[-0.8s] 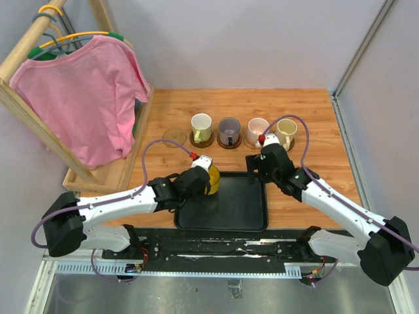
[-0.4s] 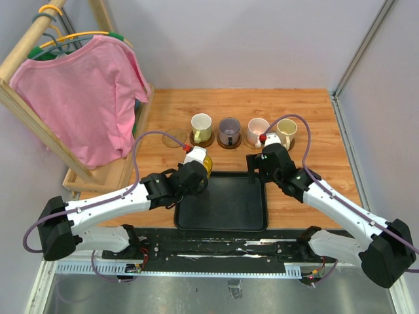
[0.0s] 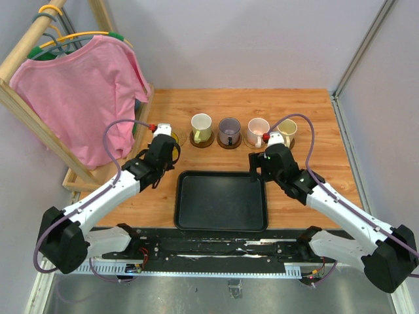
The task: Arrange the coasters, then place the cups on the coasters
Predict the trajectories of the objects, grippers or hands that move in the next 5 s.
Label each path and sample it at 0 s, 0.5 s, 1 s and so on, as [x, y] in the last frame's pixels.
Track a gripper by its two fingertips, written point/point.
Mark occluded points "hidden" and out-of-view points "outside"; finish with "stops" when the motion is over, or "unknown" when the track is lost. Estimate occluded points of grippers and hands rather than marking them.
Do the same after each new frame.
yellow glass cup: [168, 145] [166, 138] [170, 131] stops
robot's left gripper: [164, 158]/[167, 158] [164, 148]/[167, 148] [169, 138]/[172, 138] [170, 139]/[173, 139] [171, 139]/[174, 139] [170, 142]/[173, 142] [170, 142]/[173, 142] [163, 139]/[178, 138] [156, 137]/[171, 135] [140, 148]/[160, 142] [133, 161]/[153, 150]
robot's right gripper: [251, 170]/[272, 166] [259, 166]/[281, 162] [259, 166]/[282, 162] [259, 166]/[281, 163] [259, 166]/[281, 163] [259, 166]/[281, 163] [258, 167]/[280, 163] [258, 167]/[280, 164] [266, 163]/[289, 161] [298, 161]/[319, 174] [303, 162]/[323, 176]

